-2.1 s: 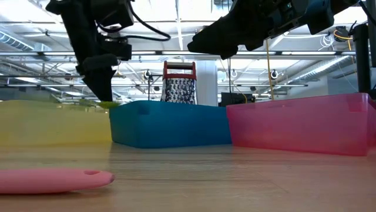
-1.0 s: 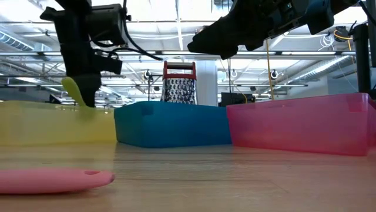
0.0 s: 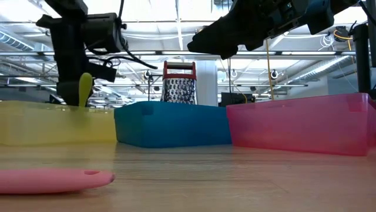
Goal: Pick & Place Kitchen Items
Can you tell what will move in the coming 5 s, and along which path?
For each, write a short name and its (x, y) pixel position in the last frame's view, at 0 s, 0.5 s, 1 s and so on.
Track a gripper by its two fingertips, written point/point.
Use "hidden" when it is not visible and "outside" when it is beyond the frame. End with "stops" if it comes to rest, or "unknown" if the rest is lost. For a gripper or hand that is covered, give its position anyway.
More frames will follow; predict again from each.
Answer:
green plastic spoon: (83, 101) (79, 105) (76, 107) (75, 108) (81, 110) (90, 112) (88, 114) (88, 114) (90, 113) (92, 112) (85, 108)
robot's left gripper: (78, 123)/(78, 123) (55, 122)/(55, 122) (78, 85)/(78, 85) (79, 62)/(79, 62) (93, 95)/(93, 95) (105, 99)/(105, 100) (86, 109)/(86, 110) (69, 110)/(67, 112) (96, 108)/(91, 111) (92, 122)/(90, 124) (83, 117)/(83, 118)

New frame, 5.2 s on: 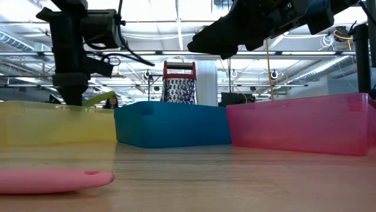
green plastic spoon: (83, 106) (74, 120) (74, 124) (75, 128) (75, 131) hidden hidden hidden hidden hidden hidden
robot's left gripper: (75, 116)/(75, 117) (73, 124)/(73, 125) (78, 124)/(78, 125) (81, 124)/(81, 124) (93, 122)/(93, 122) (101, 114)/(101, 114) (119, 79)/(119, 79) (115, 60)/(115, 60) (116, 48)/(116, 47) (118, 47)/(118, 47) (123, 52)/(123, 51)
robot's right gripper: (190, 44)/(186, 50) (190, 44)/(186, 51) (190, 44)/(186, 51) (190, 44)/(186, 51) (190, 44)/(186, 50) (190, 44)/(186, 51) (189, 42)/(185, 47) (188, 39)/(184, 44) (198, 35)/(190, 48) (220, 50)/(213, 62) (319, 61)/(295, 79)

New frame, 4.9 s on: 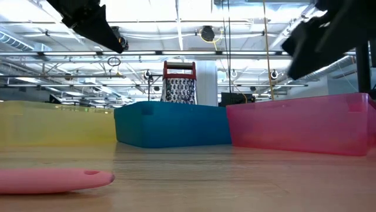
wooden spoon: hidden hidden hidden hidden hidden hidden hidden (345, 97) (302, 79) (289, 59) (255, 42)
blue plastic bin: (173, 124) (173, 124) (173, 124) (173, 124) (173, 124) (173, 124) (173, 124) (170, 124) (164, 125) stops
pink plastic bin: (304, 124) (304, 124) (304, 124) (304, 124) (304, 124) (304, 124) (304, 124) (301, 125) (295, 125) stops
robot's left gripper: (123, 51)/(123, 51) (123, 52)/(123, 52) (123, 52)/(123, 52) (123, 52)/(123, 52) (123, 52)/(123, 52) (123, 52)/(123, 52) (123, 52)/(123, 52) (123, 52)/(123, 52) (115, 58)/(115, 57) (106, 62)/(103, 60) (124, 76)/(115, 73)
robot's right gripper: (306, 61)/(283, 79) outside outside outside outside outside outside outside (326, 111)/(323, 113) (302, 78)/(299, 81) (251, 31)/(248, 34)

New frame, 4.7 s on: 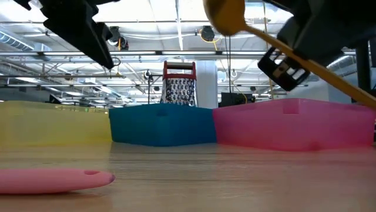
wooden spoon: (285, 50) (234, 36) (201, 23) (193, 8) (191, 8) (186, 11) (173, 21) (150, 30) (119, 50) (94, 82) (76, 106)
robot's left gripper: (113, 68)/(106, 64) (134, 77)/(127, 73) (167, 49)/(165, 43) (188, 17)/(189, 8) outside outside (184, 29)/(185, 28) (158, 37)/(158, 37) (119, 67)/(119, 67) (89, 95)/(89, 95) (54, 126)/(55, 127)
robot's right gripper: (286, 61)/(283, 64) (216, 29)/(215, 31) outside outside outside outside outside/(185, 3) (186, 15)/(190, 22) (186, 17)/(190, 23) stops

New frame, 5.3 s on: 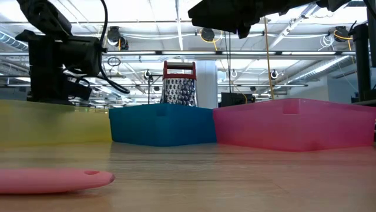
robot's left gripper: (50, 138)/(50, 139) (60, 138)/(60, 139) (60, 135)/(63, 138) (79, 119)/(82, 122) (99, 91)/(101, 90) (98, 89)/(101, 88) (101, 88)/(104, 87) (101, 88)/(104, 87) (101, 88)/(104, 87) (102, 88)/(104, 87) (122, 72)/(123, 69)
robot's right gripper: (187, 19)/(190, 25) (187, 19)/(190, 25) (187, 19)/(190, 25) (188, 25)/(191, 31) (200, 32)/(201, 37) (316, 77)/(287, 79) outside outside outside outside (359, 58)/(346, 60)

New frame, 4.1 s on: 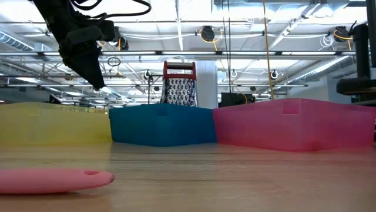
red silicone spatula: hidden hidden hidden (247, 31) (231, 27) (215, 23) (199, 19) (198, 23) (189, 34) (156, 47) (104, 74)
robot's left gripper: (101, 88)/(104, 87) (102, 88)/(105, 86) (127, 64)/(127, 60) (130, 28)/(125, 20) (161, 18)/(159, 10) (193, 26)/(195, 18) (202, 20)/(205, 10) (206, 16)/(207, 13) (201, 34)/(202, 31) (165, 49)/(167, 46) (107, 84)/(109, 83)
robot's right gripper: outside outside (319, 33)/(312, 35) outside outside outside outside outside (190, 22)/(193, 27) (194, 35)/(200, 41) (194, 34)/(199, 40)

